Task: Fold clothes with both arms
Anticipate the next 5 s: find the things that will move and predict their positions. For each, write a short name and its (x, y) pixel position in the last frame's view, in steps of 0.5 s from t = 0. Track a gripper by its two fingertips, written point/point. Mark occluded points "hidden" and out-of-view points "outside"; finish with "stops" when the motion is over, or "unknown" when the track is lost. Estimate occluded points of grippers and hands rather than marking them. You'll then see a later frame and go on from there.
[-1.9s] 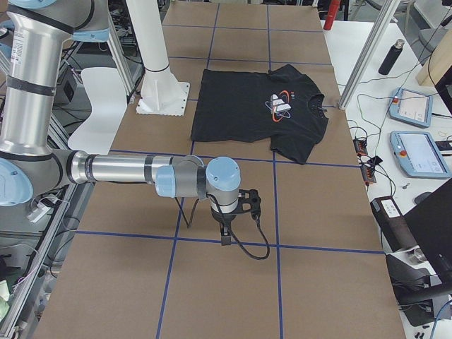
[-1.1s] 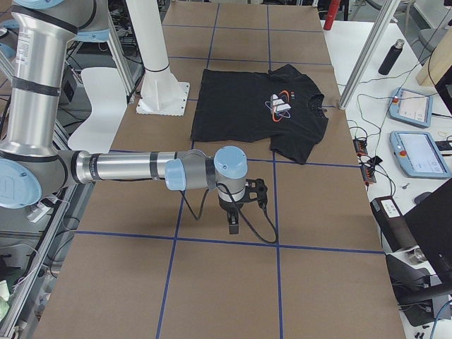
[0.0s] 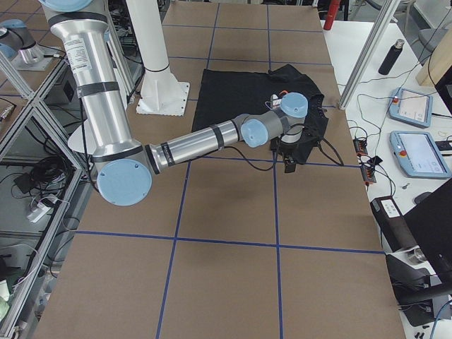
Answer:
robot's left gripper: outside (288, 3)/(284, 8) (285, 20)/(281, 24) stops
robot's right gripper: (281, 153)/(287, 172) (303, 138)/(309, 155) (311, 142)/(315, 158) (308, 150)/(312, 166) (304, 155)/(308, 167) (304, 158)/(306, 167) (304, 159)/(305, 162) (305, 153)/(305, 153) (309, 126)/(309, 126) (304, 110)/(304, 110) (299, 108)/(299, 109)

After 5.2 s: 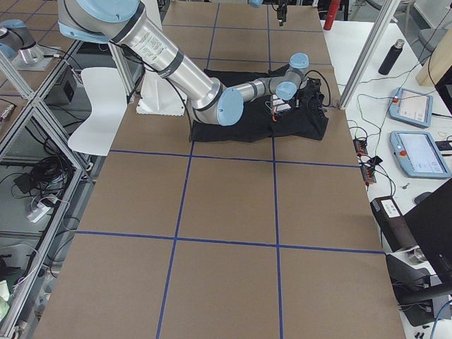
robot's left gripper: (284, 23)/(280, 27) (284, 23)/(280, 27) (284, 28)/(281, 32) (287, 41)/(287, 47) (289, 52)/(289, 59) (290, 59)/(292, 66) (292, 62)/(293, 67) (292, 63)/(292, 67) (290, 63)/(291, 67) stops
robot's right gripper: (298, 108)/(297, 108) (296, 104)/(296, 109) (300, 101)/(299, 114) (304, 109)/(306, 122) (299, 135)/(304, 150) (296, 146)/(302, 162) stops

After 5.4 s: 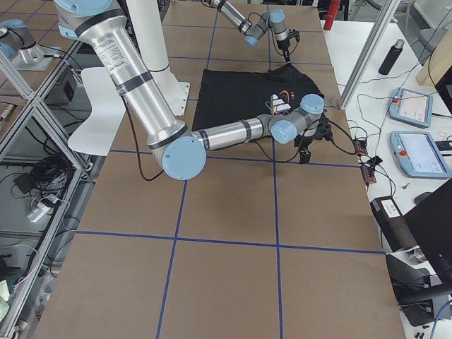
robot's left gripper: (288, 65)/(288, 67) (288, 66)/(288, 66) (288, 65)/(288, 65) (287, 74)/(287, 74) (286, 87)/(286, 87) (286, 86)/(288, 87) (282, 74)/(284, 80) (262, 59)/(262, 64) (244, 57)/(243, 62) (220, 61)/(219, 66) (209, 65)/(208, 70)
robot's right gripper: (296, 147)/(301, 163) (296, 147)/(301, 162) (296, 146)/(301, 162) (296, 146)/(301, 162) (296, 146)/(301, 162) (296, 145)/(301, 161) (294, 134)/(297, 150) (268, 121)/(269, 137) (226, 113)/(224, 128) (198, 114)/(195, 128) (192, 116)/(189, 130)

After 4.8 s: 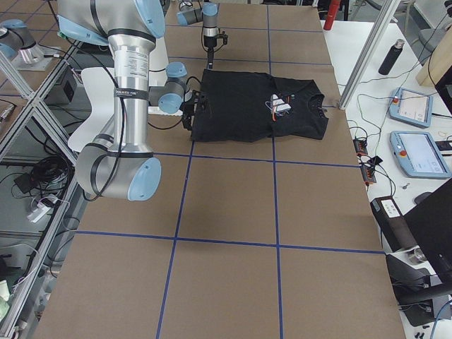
robot's left gripper: (211, 64)/(211, 69) (206, 66)/(205, 72) (204, 68)/(203, 74) (204, 68)/(203, 74) (204, 71)/(203, 74) stops
robot's right gripper: (193, 116)/(190, 130) (191, 117)/(189, 131) (192, 120)/(190, 134) (192, 127)/(191, 142) (192, 129)/(191, 143) (192, 129)/(190, 143) (192, 129)/(190, 143) (192, 129)/(190, 144) (191, 135)/(189, 149) (189, 137)/(187, 147) (188, 138)/(187, 144)

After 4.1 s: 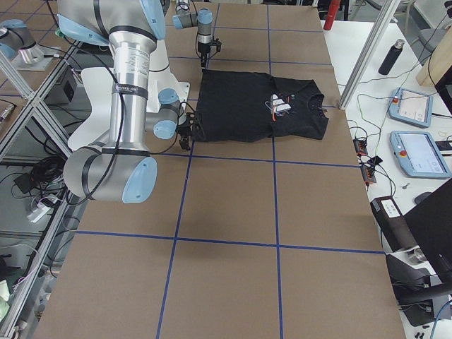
robot's right gripper: (190, 136)/(189, 150) (189, 137)/(187, 147) (188, 138)/(187, 141) (188, 136)/(188, 139) (190, 133)/(189, 144) (192, 134)/(191, 144) (193, 135)/(192, 141) (193, 135)/(192, 139) (194, 135)/(193, 138) (194, 137)/(194, 137) (193, 131)/(193, 131)

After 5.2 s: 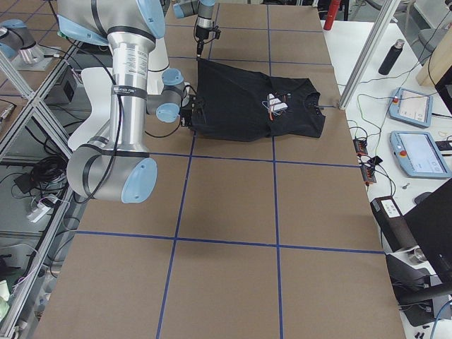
black printed T-shirt: (254, 105) (238, 99) (225, 95) (235, 98) (244, 101) (250, 101) (254, 101) (258, 102) stops
robot's left gripper: (198, 62)/(198, 62) (188, 44)/(188, 44) (185, 39)/(185, 39) (215, 45)/(215, 45) (242, 47)/(242, 47) (255, 46)/(255, 46) (271, 55)/(272, 55) (280, 63)/(280, 63) (282, 67)/(282, 67) stops
robot's right gripper: (190, 126)/(190, 126) (174, 107)/(174, 107) (163, 93)/(163, 94) (191, 96)/(191, 96) (222, 96)/(221, 96) (242, 95)/(242, 95) (267, 103)/(267, 103) (280, 114)/(280, 114) (286, 121)/(286, 121) (287, 124)/(287, 124) (287, 127)/(287, 127)

